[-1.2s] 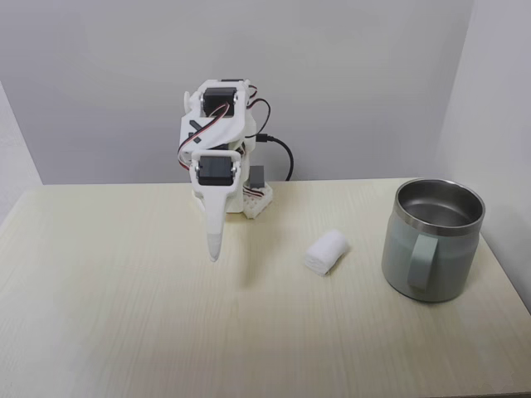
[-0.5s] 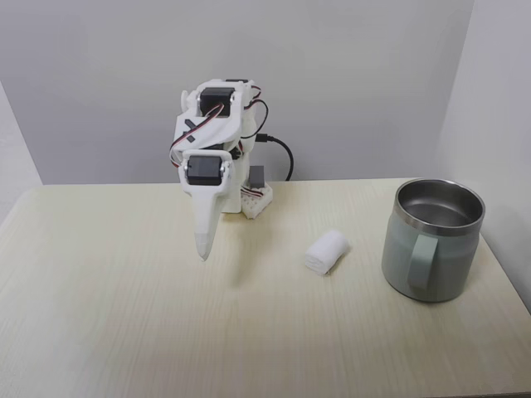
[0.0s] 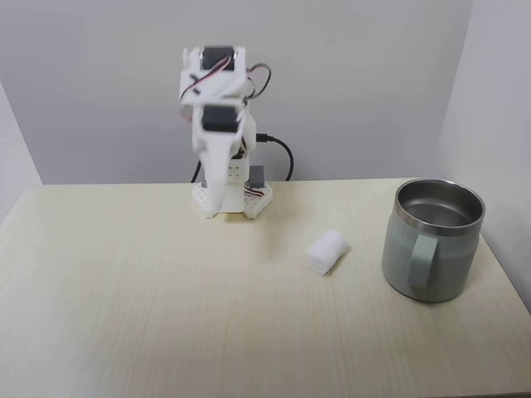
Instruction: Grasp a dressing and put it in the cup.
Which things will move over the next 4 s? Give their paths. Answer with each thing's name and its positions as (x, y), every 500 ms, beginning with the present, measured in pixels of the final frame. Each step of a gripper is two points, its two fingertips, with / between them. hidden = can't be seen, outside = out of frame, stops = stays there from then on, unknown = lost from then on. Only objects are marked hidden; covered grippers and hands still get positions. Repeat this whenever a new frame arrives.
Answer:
white gauze roll: (326, 252) (326, 252) (326, 252) (322, 246) (318, 240) (318, 222) (334, 159) (396, 150) (440, 176)
white robot gripper: (216, 206)/(216, 211) (283, 180)/(300, 179) (306, 216)/(340, 226) (305, 223)/(337, 231) (303, 230)/(333, 236) (305, 224)/(333, 227) (321, 164)/(348, 165) (382, 155)/(411, 155) (424, 179)/(455, 177)

